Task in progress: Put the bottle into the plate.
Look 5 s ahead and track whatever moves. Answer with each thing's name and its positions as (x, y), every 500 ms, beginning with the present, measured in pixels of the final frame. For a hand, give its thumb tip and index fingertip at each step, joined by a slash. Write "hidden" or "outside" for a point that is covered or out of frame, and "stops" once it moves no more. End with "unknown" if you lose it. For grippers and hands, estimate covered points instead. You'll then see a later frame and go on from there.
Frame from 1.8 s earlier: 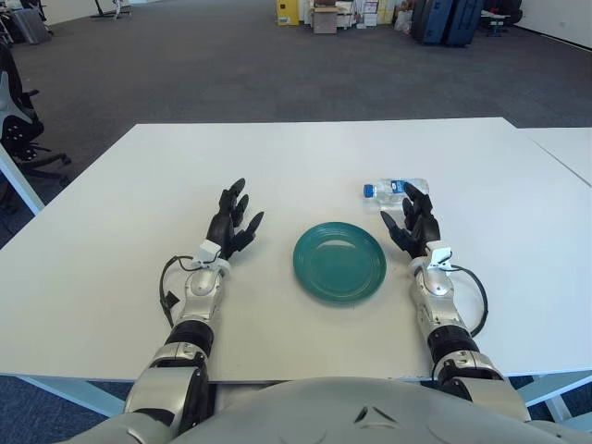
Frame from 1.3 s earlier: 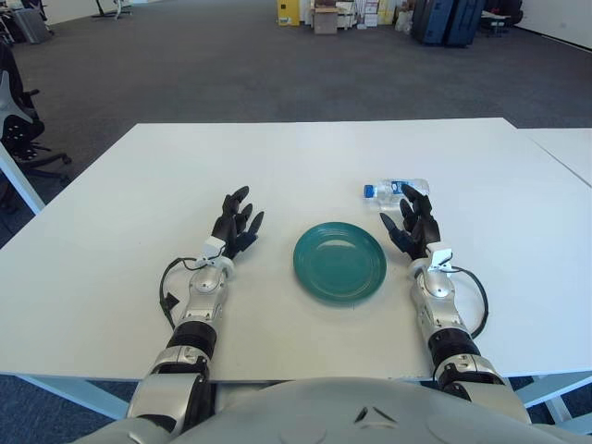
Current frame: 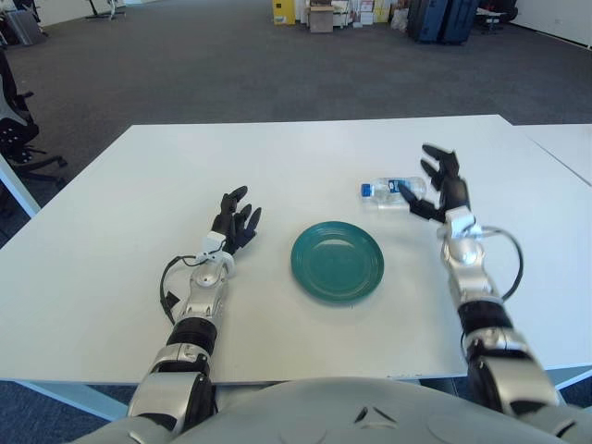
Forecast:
clear plastic bottle with blue cap: (396, 191) (396, 191) (396, 191) (396, 191) (396, 191) (396, 191) (396, 191) (394, 191) (391, 200) (391, 207) (392, 208)
left robot hand: (260, 208)/(246, 187) (264, 209)/(250, 186) (262, 210)/(251, 188) (261, 214)/(252, 191) (261, 218)/(254, 194) (257, 220)/(251, 198) (252, 220)/(245, 202) (250, 221)/(242, 203) stops
right robot hand: (400, 185)/(424, 146) (384, 158)/(402, 111) (376, 181)/(388, 138) (379, 195)/(387, 152) (382, 208)/(385, 167) (382, 214)/(384, 173) (381, 214)/(384, 173) (379, 216)/(381, 174) (376, 223)/(376, 183) (378, 227)/(374, 189) (382, 226)/(377, 191)

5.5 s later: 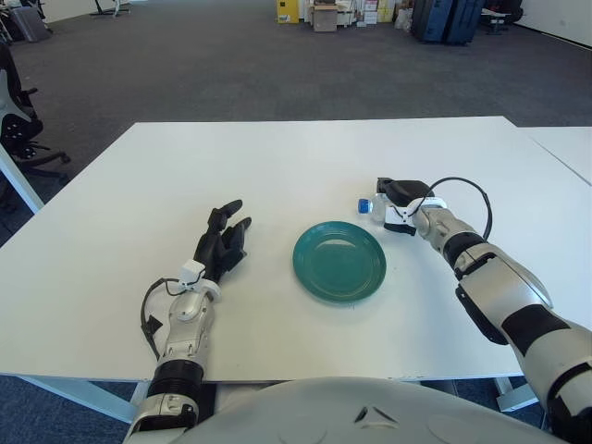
clear plastic bottle with blue cap: (393, 208) (391, 203) (389, 198) (376, 204) (364, 210) (351, 216) (347, 227) (344, 239) (342, 244) (340, 247) (339, 249)
left robot hand: (250, 218)/(240, 201) (245, 210)/(240, 193) (240, 202)/(240, 186) (241, 200)/(239, 185) (242, 199)/(239, 183) (243, 198)/(239, 182) (245, 198)/(241, 182) (248, 198)/(243, 182) stops
right robot hand: (385, 225)/(378, 191) (382, 221)/(376, 185) (378, 216)/(374, 180) (368, 224)/(358, 187) (358, 232)/(342, 195) (348, 240)/(327, 202) (346, 250)/(322, 212) (344, 261)/(317, 222) (341, 266)/(315, 227) (339, 271)/(313, 231) (334, 278)/(309, 233)

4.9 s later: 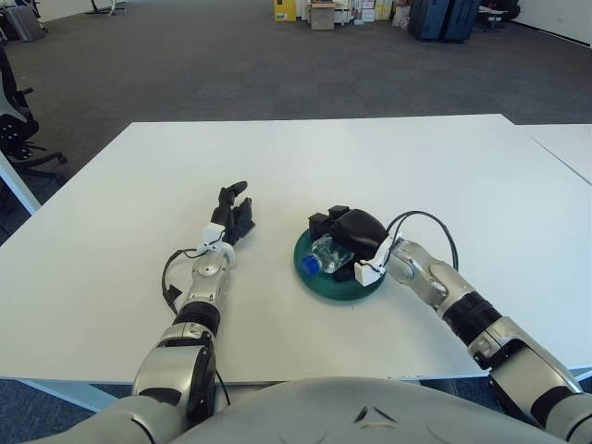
right robot hand: (335, 277)/(312, 233) (333, 282)/(297, 231) (335, 281)/(297, 227) (341, 274)/(306, 218) (364, 242)/(348, 192) (387, 210)/(389, 167) (397, 204)/(404, 167) (396, 211)/(400, 176) (392, 211)/(395, 176) stops

